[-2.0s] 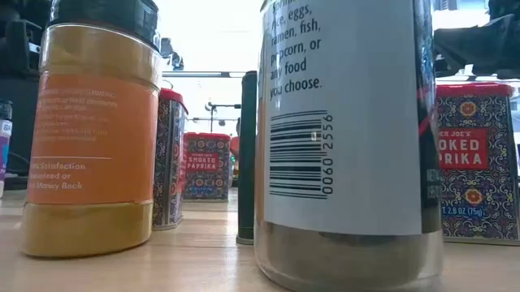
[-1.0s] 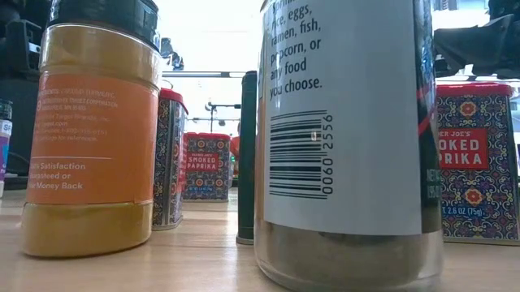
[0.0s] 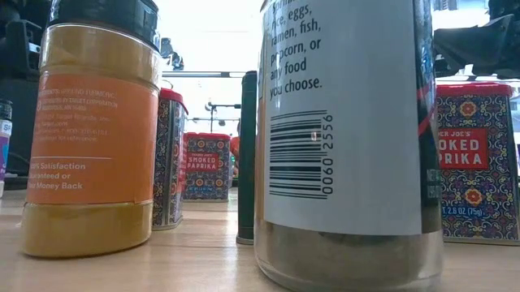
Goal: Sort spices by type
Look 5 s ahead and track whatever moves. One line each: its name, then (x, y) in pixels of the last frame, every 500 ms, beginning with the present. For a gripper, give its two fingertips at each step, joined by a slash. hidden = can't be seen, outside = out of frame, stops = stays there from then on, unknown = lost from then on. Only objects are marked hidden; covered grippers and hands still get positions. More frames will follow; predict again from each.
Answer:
left gripper: (122, 65)/(134, 71) (122, 65)/(134, 71) (122, 65)/(134, 71) (126, 60)/(137, 67) (135, 47)/(144, 54) (146, 36)/(151, 42) (156, 34)/(155, 40) (171, 38)/(168, 43) (181, 41)/(176, 45) (191, 65)/(186, 68) (193, 84)/(188, 86)
right gripper: (388, 55)/(380, 63) (388, 55)/(380, 63) (388, 55)/(380, 63) (387, 55)/(379, 63) (378, 54)/(370, 62) (357, 44)/(352, 52) (343, 36)/(338, 44) (331, 31)/(327, 40) (325, 31)/(321, 39) stops

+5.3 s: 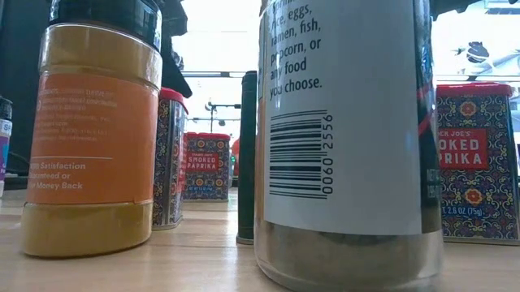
left gripper: (193, 94)/(188, 97) (201, 95)/(196, 98) (205, 97)/(200, 100) (202, 109)/(193, 111) (185, 114)/(173, 116) (175, 112)/(162, 114) (176, 113)/(163, 116) (178, 116)/(165, 119) (179, 117)/(166, 119) (192, 121)/(179, 121) (200, 125)/(187, 124)

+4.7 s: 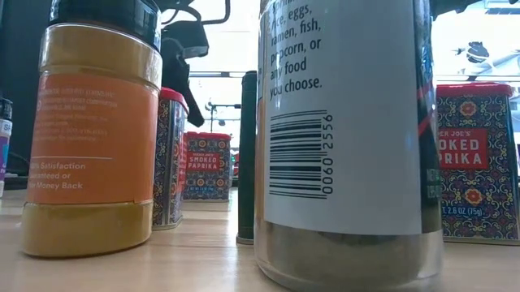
left gripper: (201, 125)/(188, 123) (199, 126)/(187, 124) (199, 128)/(188, 127) (201, 134)/(190, 133) (202, 137)/(192, 135) (202, 137)/(191, 135) (201, 137)/(191, 135) (201, 133)/(190, 131) (201, 129)/(190, 127) (200, 128)/(189, 126) (201, 138)/(191, 137)

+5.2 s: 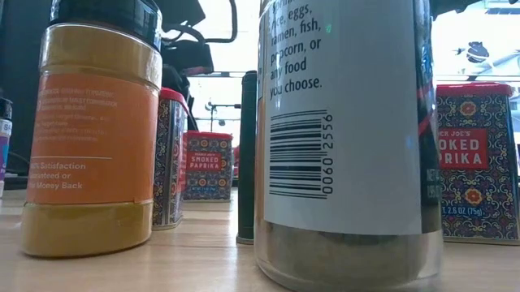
dark green spice tin: hidden hidden hidden (214, 117) (211, 90) (205, 109) (213, 119) (204, 124) (206, 139) hidden hidden
left gripper: (201, 144)/(192, 144) (201, 146)/(194, 145) (206, 131)/(199, 131) (210, 115)/(203, 116) (209, 84)/(203, 87) (204, 98)/(199, 101) (203, 112)/(214, 105) (196, 113)/(207, 108) (199, 129)/(210, 125) (201, 136)/(213, 132) (201, 136)/(215, 131)

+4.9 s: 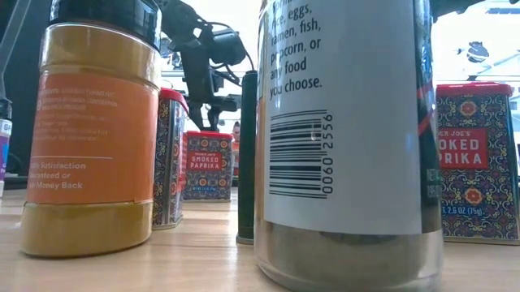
left gripper: (201, 136)/(214, 131) (200, 135)/(216, 131) (200, 136)/(216, 132) (199, 139)/(213, 135) (198, 134)/(209, 131) (200, 137)/(213, 134) (203, 144)/(217, 140) (206, 146)/(220, 142) (206, 148)/(223, 144) (206, 150)/(226, 146) (206, 151)/(227, 147)

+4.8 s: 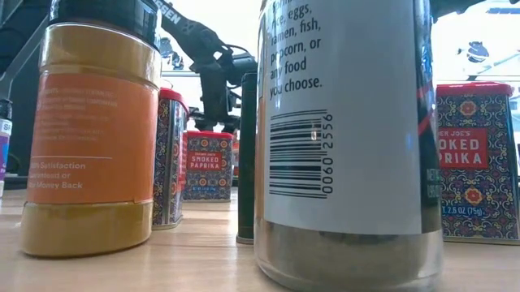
left gripper: (206, 151)/(227, 147) (206, 151)/(227, 147) (208, 151)/(227, 147) (208, 148)/(227, 144) (208, 130)/(216, 132) (201, 137)/(209, 137) (204, 141)/(212, 140) (204, 140)/(211, 138) (210, 113)/(211, 110) (213, 81)/(209, 77) (204, 67)/(200, 64)

